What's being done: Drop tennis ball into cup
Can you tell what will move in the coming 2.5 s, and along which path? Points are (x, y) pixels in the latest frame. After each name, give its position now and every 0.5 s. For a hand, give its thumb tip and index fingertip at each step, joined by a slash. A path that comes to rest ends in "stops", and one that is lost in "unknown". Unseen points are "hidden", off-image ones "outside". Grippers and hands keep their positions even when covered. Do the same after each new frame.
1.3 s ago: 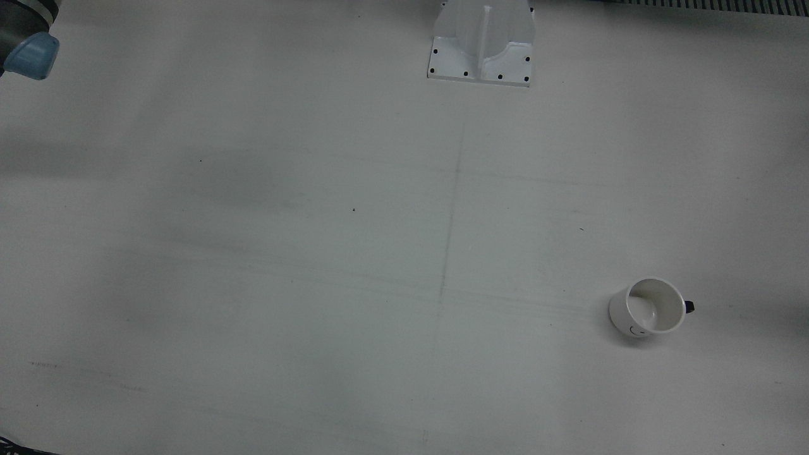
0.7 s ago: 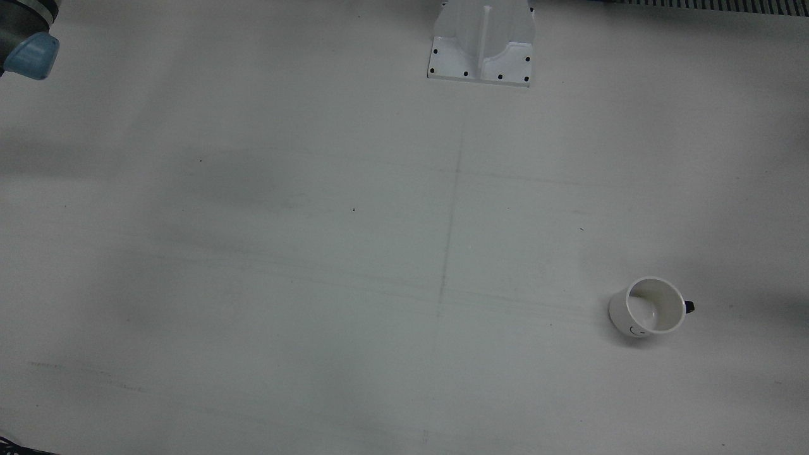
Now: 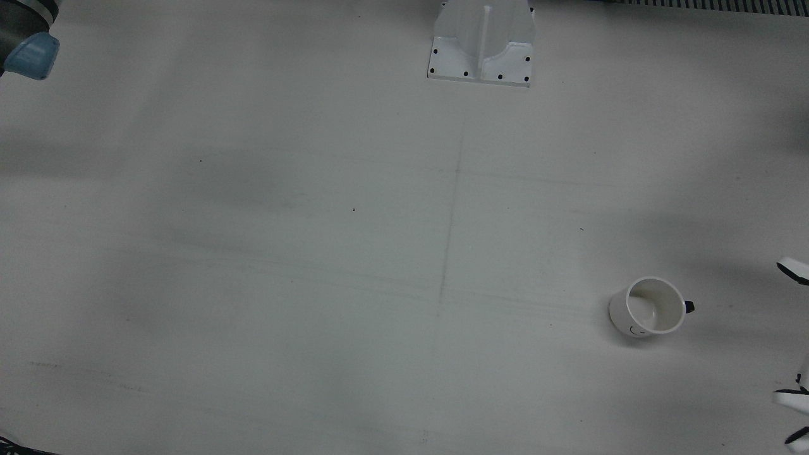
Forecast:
yellow tennis ball: hidden (762, 306) (721, 289) (692, 291) (670, 302) (649, 313)
robot hand: (779, 262)/(775, 396) (722, 239)/(699, 355) (690, 220)/(653, 345) outside outside outside

